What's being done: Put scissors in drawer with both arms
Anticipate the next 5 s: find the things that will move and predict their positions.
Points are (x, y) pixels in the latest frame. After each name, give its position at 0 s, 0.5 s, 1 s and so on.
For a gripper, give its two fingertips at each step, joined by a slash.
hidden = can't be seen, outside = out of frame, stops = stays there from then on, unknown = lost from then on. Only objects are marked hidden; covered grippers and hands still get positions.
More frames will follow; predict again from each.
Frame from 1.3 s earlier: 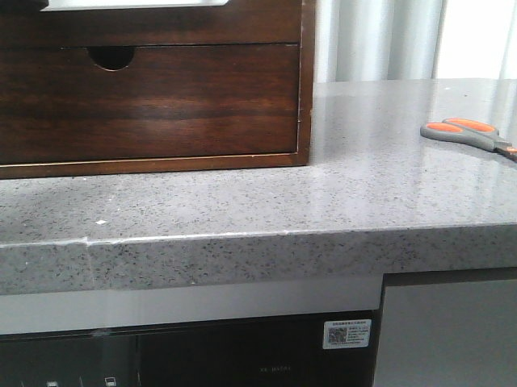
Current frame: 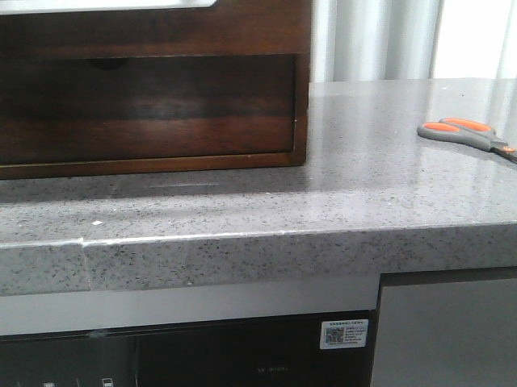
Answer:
right gripper: outside outside outside outside (497, 98)/(515, 90) (486, 134)/(515, 125) (480, 151)/(515, 141) (477, 156)/(515, 146) outside outside outside

